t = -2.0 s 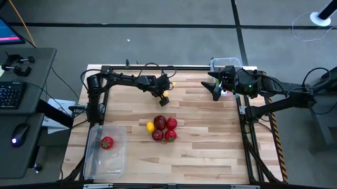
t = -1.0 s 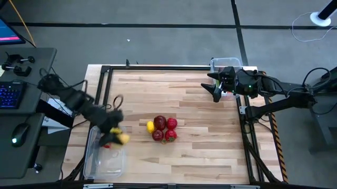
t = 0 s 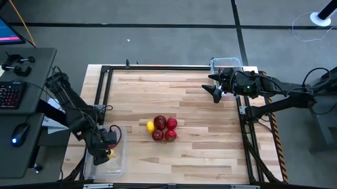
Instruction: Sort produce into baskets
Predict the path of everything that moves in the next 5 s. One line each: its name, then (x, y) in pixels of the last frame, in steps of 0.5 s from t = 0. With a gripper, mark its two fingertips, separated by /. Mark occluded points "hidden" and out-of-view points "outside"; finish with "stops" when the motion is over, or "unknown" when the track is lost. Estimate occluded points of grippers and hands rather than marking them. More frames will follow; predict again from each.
yellow lemon: (150, 127) (150, 127) (150, 127) (146, 125) (138, 117) (130, 108) (127, 109) (126, 109) (126, 108) (126, 108) (124, 119)
robot's left gripper: (108, 151)/(109, 160) (114, 147)/(114, 158) (150, 123)/(148, 134) (151, 124)/(151, 134) (150, 114)/(150, 125) (138, 98)/(144, 106) (130, 98)/(139, 103) (128, 101)/(132, 110) (125, 104)/(130, 113) (124, 105)/(128, 111) (137, 99)/(140, 103)

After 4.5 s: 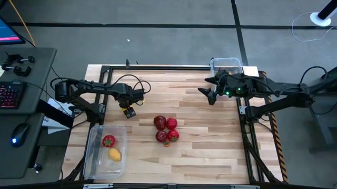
yellow lemon: (126, 108) (124, 119) (122, 130) (121, 136) (120, 140) stops
dark red apple: (160, 123) (160, 123) (160, 123) (160, 123) (160, 123) hidden hidden hidden hidden hidden (113, 128)
robot's left gripper: (124, 105)/(128, 111) (137, 99)/(140, 103) (122, 130)/(123, 134) (111, 141)/(113, 147) (108, 138)/(111, 150) (141, 116)/(144, 129) (165, 112)/(158, 123) (166, 118)/(157, 126) (167, 115)/(158, 124) (160, 99)/(157, 110) (119, 116)/(121, 128)

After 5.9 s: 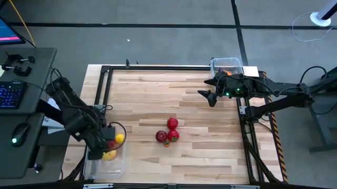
yellow-orange mango: (108, 155) (106, 165) stops
dark red apple: (110, 145) (115, 156) (117, 155) (117, 152) (118, 150) stops
dark red apple: (161, 136) (161, 136) hidden hidden hidden hidden (122, 127) (106, 156) (111, 163) (115, 165) (117, 164)
robot's left gripper: (106, 136)/(104, 152) (118, 129)/(117, 145) (157, 119)/(156, 134) (163, 128)/(161, 142) (163, 129)/(161, 143) (156, 122)/(155, 132) (121, 122)/(124, 132) (107, 150)/(110, 163) (110, 151)/(109, 167) (116, 150)/(119, 166) (133, 133)/(143, 143)
robot's right gripper: (198, 91)/(204, 82) (198, 91)/(204, 83) (198, 91)/(204, 82) (201, 93)/(206, 84) (201, 94)/(207, 85) (201, 95)/(206, 86) (197, 96)/(202, 87) (193, 121)/(196, 114) (188, 135)/(193, 127) (184, 129)/(189, 120) (170, 128)/(174, 119)

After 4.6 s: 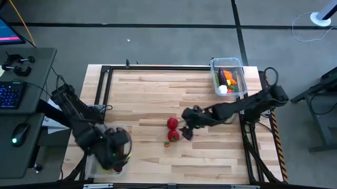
red tomato: (172, 123) (172, 123) (182, 123) (192, 125) (192, 129) (187, 127) (189, 124) (194, 124) (195, 123) (193, 122) (197, 122)
robot's left gripper: (122, 144)/(128, 159) (135, 130)/(145, 140) (136, 127)/(147, 135) (135, 126)/(146, 135) (135, 126)/(146, 135) (135, 125)/(146, 134) (135, 125)/(147, 133) (135, 125)/(147, 132) (135, 124)/(147, 132) (136, 124)/(147, 132) (138, 121)/(149, 130)
robot's right gripper: (180, 129)/(184, 119) (169, 125)/(174, 117) (173, 124)/(178, 115) (175, 123)/(179, 113) (186, 114)/(192, 105) (191, 127)/(197, 120) (189, 127)/(193, 118) (191, 128)/(195, 118) (192, 127)/(196, 117) (196, 127)/(199, 117) (196, 128)/(197, 117)

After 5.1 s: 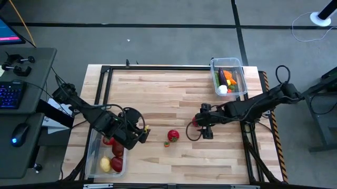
red tomato: (197, 122) hidden hidden (186, 117) (186, 117) (186, 118) (188, 119) (189, 119) (187, 111) (172, 114) (149, 128)
robot's left gripper: (139, 121)/(150, 129) (140, 122)/(151, 130) (142, 118)/(153, 126) (144, 111)/(154, 122) (149, 104)/(159, 116) (157, 100)/(169, 106) (156, 99)/(167, 103) (156, 98)/(167, 101) (154, 95)/(166, 97) (153, 89)/(161, 97) (144, 92)/(151, 104)
robot's right gripper: (197, 129)/(197, 118) (196, 125)/(196, 114) (194, 124)/(194, 116) (196, 115)/(196, 112) (187, 113)/(191, 102) (187, 119)/(187, 109) (185, 123)/(183, 113) (183, 124)/(182, 114) (184, 113)/(183, 104) (171, 127)/(171, 117) (137, 147)/(138, 137)

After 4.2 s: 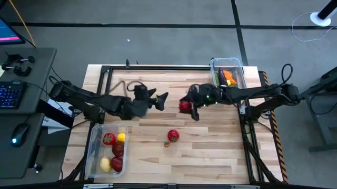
red tomato: (185, 106) (162, 120) (139, 133) (121, 144) (119, 142) (114, 144) (110, 148) (105, 151) stops
robot's left gripper: (156, 90)/(167, 93) (142, 88)/(151, 96) (146, 97)/(149, 111) (145, 100)/(147, 114) (144, 97)/(146, 110) (144, 94)/(147, 106) (144, 91)/(148, 103) (144, 90)/(148, 103) (144, 90)/(148, 103) (144, 87)/(149, 99) (156, 96)/(163, 108)
robot's right gripper: (180, 111)/(180, 102) (161, 137)/(161, 127) (125, 152)/(127, 140) (114, 148)/(117, 137) (112, 147)/(113, 137) (112, 143)/(113, 130) (122, 138)/(117, 127) (154, 128)/(150, 115) (170, 131)/(167, 117) (185, 139)/(185, 125) (180, 137)/(182, 124)

